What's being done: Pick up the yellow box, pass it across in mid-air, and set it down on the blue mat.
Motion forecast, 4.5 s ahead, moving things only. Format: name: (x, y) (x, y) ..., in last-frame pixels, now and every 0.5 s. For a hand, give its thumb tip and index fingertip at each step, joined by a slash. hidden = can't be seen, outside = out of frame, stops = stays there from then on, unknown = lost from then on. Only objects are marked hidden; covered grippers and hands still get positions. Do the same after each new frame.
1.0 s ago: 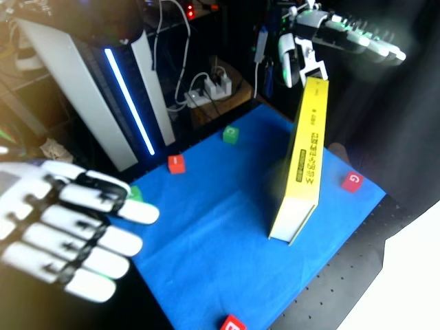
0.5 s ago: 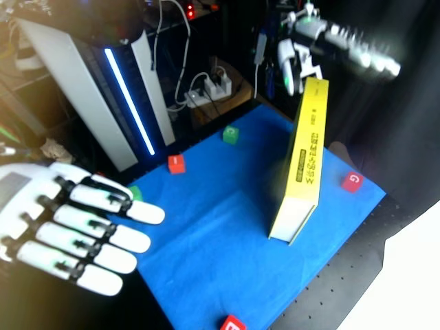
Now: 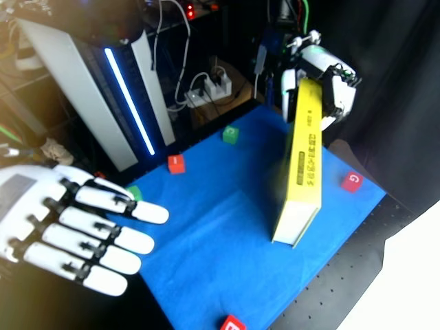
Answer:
yellow box: (299, 165) (276, 155) (239, 161) (239, 158) (235, 163) (223, 176) (204, 202) (197, 224) (202, 219) (203, 217)
left hand: (133, 197)/(167, 217) (132, 190)/(170, 205) (185, 147)/(250, 124) (195, 152)/(243, 157) (186, 161)/(225, 182) (162, 167)/(202, 189) (134, 194)/(170, 225) (128, 213)/(164, 263) (139, 209)/(200, 265) (140, 205)/(205, 253)
right hand: (287, 120)/(322, 128) (271, 110)/(303, 121) (248, 106)/(283, 121) (240, 101)/(270, 112) (241, 99)/(279, 100) (255, 96)/(322, 79) (279, 91)/(361, 63) (287, 90)/(370, 62) (290, 91)/(371, 62) (291, 91)/(371, 64)

